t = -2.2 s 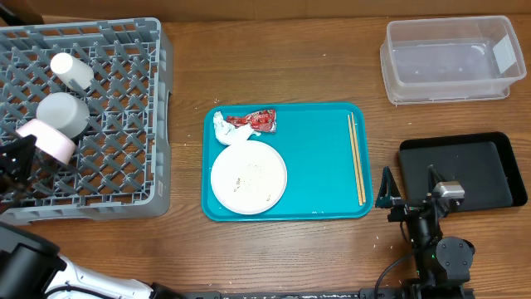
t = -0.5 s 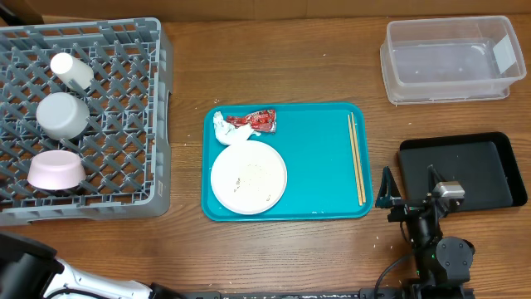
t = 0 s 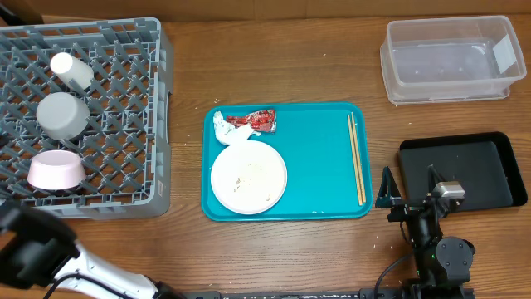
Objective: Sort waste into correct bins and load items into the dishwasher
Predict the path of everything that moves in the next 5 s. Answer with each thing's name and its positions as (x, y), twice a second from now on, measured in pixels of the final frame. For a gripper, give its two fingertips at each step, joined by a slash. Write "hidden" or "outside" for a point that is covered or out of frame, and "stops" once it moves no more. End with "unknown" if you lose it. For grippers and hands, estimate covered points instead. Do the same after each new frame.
robot's left gripper: (8, 140)/(8, 140) (39, 147)/(39, 147) (52, 155)/(52, 155) (30, 190)/(30, 190) (72, 108)/(72, 108) (178, 94)/(207, 76) (252, 111)/(285, 107) (283, 133)/(306, 134) (305, 116)/(330, 116) (337, 117)/(360, 121) (344, 123)/(356, 125)

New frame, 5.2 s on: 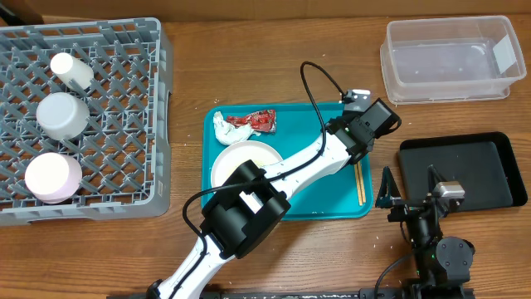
wooden chopstick: (354, 159) (354, 159) (354, 159) (354, 159) (354, 159) (351, 162) (346, 166) (286, 145) (190, 108) (134, 89) (135, 89)
robot's left gripper: (344, 125)/(352, 126) (339, 135)/(348, 135) (342, 139)/(351, 140) (348, 136)/(358, 136) (345, 143)/(355, 143) (345, 142)/(356, 142) (349, 143)/(350, 143) (326, 120)/(326, 120) (180, 62)/(180, 62) (136, 70)/(136, 70) (137, 72)/(137, 72)

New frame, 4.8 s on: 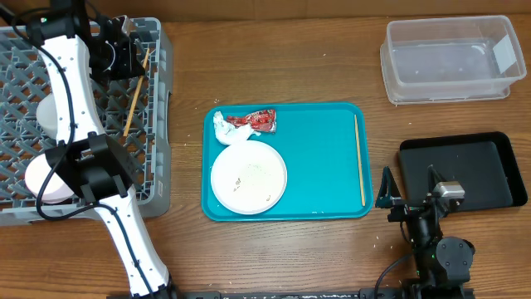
wooden chopstick: (137, 92) (131, 85) (138, 83) (141, 90) (144, 98) (146, 104) stops
robot's left gripper: (143, 72)/(144, 72) (133, 69)/(133, 69) (139, 66)/(139, 66) (129, 69)/(148, 65) (140, 77)/(165, 68) (198, 79)/(219, 76) (288, 99)/(305, 100) (351, 130)/(385, 138) (348, 127)/(366, 124) (342, 147)/(355, 146) (340, 147)/(352, 147)

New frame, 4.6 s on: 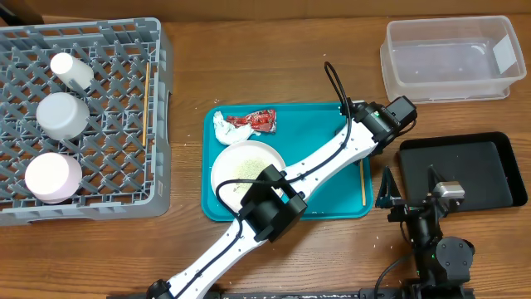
wooden chopstick: (359, 160) (359, 160) (359, 160) (359, 160) (357, 160) (356, 159) (355, 160) (348, 158) (341, 156) hidden (124, 65)
robot's left gripper: (342, 146)/(355, 145) (339, 148)/(350, 148) (345, 149)/(353, 149) (348, 147)/(358, 146) (350, 145)/(361, 144) (356, 151)/(366, 150) (347, 149)/(358, 149) (352, 150)/(352, 150) (311, 118)/(311, 118) (154, 47)/(155, 47) (124, 51)/(124, 50)

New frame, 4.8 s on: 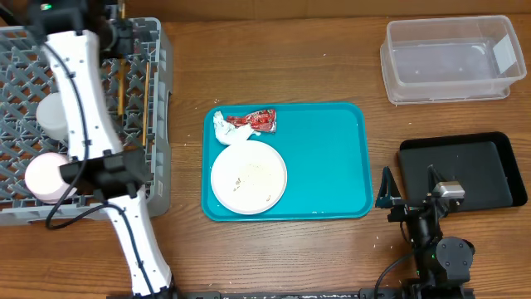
wooden chopstick: (122, 60) (128, 72) (135, 86) (146, 99) stops
robot's left gripper: (125, 50)/(126, 50) (135, 60)/(135, 60) (133, 72)/(133, 72) (117, 79)/(154, 69) (97, 70)/(137, 56) (71, 62)/(115, 47) stops
robot's right gripper: (387, 168)/(430, 167) (387, 168)/(430, 167) (387, 168)/(430, 167) (387, 168)/(430, 167) (387, 168)/(430, 167) (386, 166)/(427, 158) (429, 187)/(435, 158) (342, 67)/(379, 62) (273, 101)/(302, 98) (253, 124)/(273, 121) (259, 123)/(281, 120)

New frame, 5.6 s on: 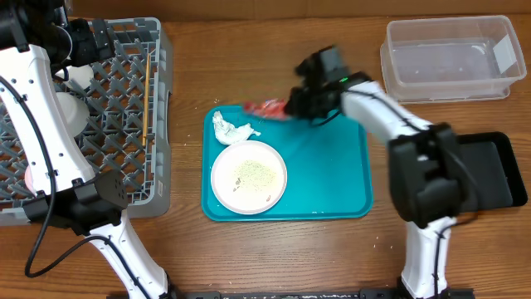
red wrapper: (269, 110) (397, 34) (428, 41) (426, 71) (426, 71) (426, 71) (426, 71) hidden hidden hidden (426, 71)
crumpled white napkin: (232, 130) (232, 130) (232, 130) (232, 130) (232, 130) (232, 130) (236, 125) hidden hidden hidden (479, 73)
robot's right gripper: (286, 109)/(286, 109) (431, 23)/(431, 24) (449, 30)/(474, 58) (309, 60)/(333, 65) (213, 132)/(245, 116) (229, 142)/(254, 131) (250, 130)/(250, 130) (337, 44)/(337, 44) (462, 31)/(470, 38) (376, 44)/(405, 63) (245, 119)/(275, 115)

